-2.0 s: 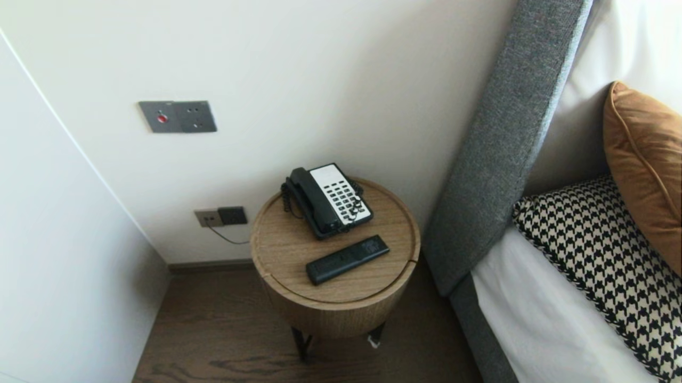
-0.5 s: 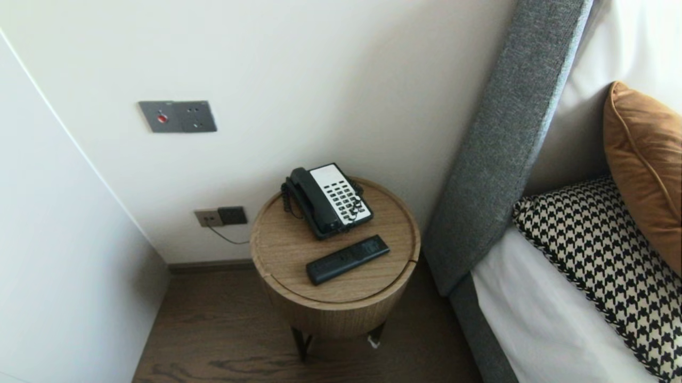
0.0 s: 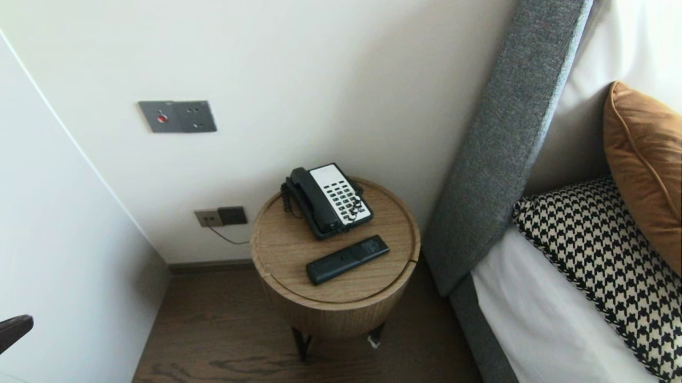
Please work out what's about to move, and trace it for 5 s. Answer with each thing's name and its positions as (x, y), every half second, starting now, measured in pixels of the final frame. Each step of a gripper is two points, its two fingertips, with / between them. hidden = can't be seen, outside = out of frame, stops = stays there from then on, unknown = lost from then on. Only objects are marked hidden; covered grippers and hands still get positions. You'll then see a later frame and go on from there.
wooden drawer with curved front: (338, 285) (338, 285) (338, 285) (338, 285) (338, 285) (338, 285) (340, 293) (342, 301) (344, 310) (347, 323) (350, 338)
robot's left gripper: (26, 325)/(28, 325) (160, 286)/(162, 287) (279, 279)/(280, 279) (330, 290)/(331, 290) (339, 285)/(340, 286) (337, 295)/(338, 295) (340, 312)/(341, 313) (338, 325)/(339, 325) (336, 344)/(337, 344) (339, 366)/(340, 366) outside

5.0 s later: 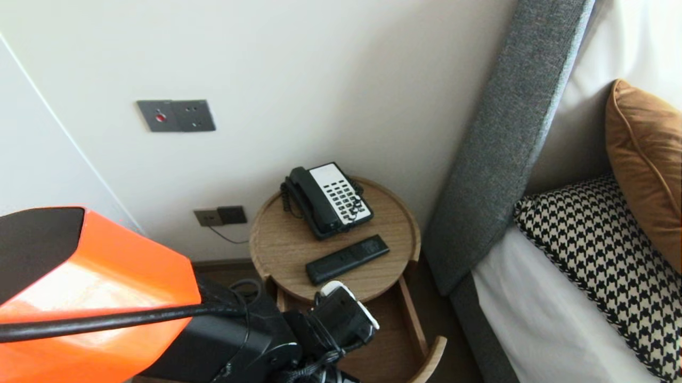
robot's left gripper: outside outside (334, 323)/(335, 323) (306, 255)/(308, 257) (314, 239)/(332, 264) (331, 238)/(350, 272) (336, 243)/(357, 278) (338, 247)/(359, 283) (340, 249)/(359, 282) (344, 259)/(353, 276) (346, 257)/(355, 275)

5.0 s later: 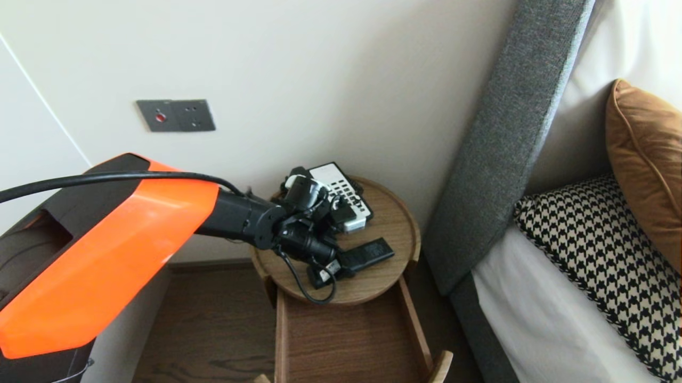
black remote control: (352, 263) (353, 275) (356, 333) (357, 353) (356, 348) (355, 344) stops
robot's left gripper: (346, 257)/(355, 275) (348, 268)/(358, 288) (350, 324)/(358, 353) (349, 343)/(357, 372) (352, 332)/(362, 357) (347, 336)/(357, 360) (347, 340)/(357, 364) (346, 340)/(357, 365) (344, 335)/(360, 374) (344, 325)/(364, 371) (347, 320)/(371, 372)

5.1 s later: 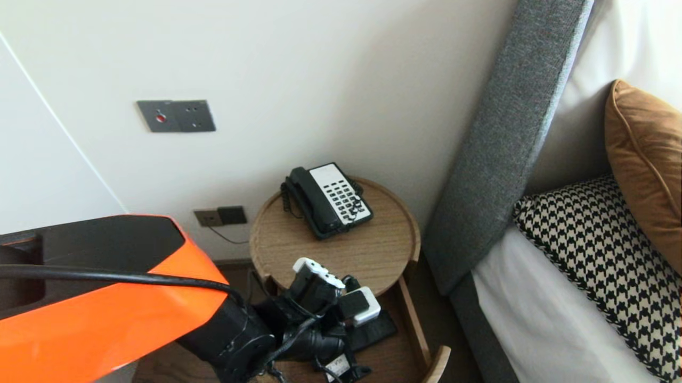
wooden drawer with curved front: (351, 345) (351, 345) (351, 345) (351, 345) (351, 345) (351, 345) (351, 345) (350, 341) (346, 323) (342, 305) (339, 290)
robot's left gripper: (346, 317)/(372, 371) (336, 329)/(351, 359) outside outside outside outside outside outside outside (341, 354)/(342, 355) (336, 326)/(337, 327)

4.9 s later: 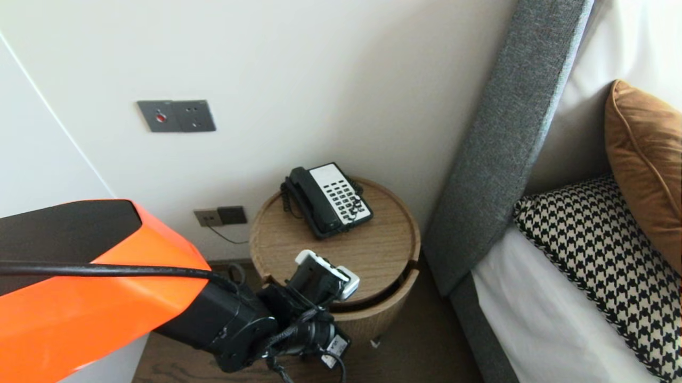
robot's left gripper: (337, 332)/(338, 332) (335, 319)/(336, 319) (335, 315)/(336, 315) (324, 323)/(325, 324) (260, 337)/(261, 338) (156, 335)/(157, 335) outside outside outside outside outside

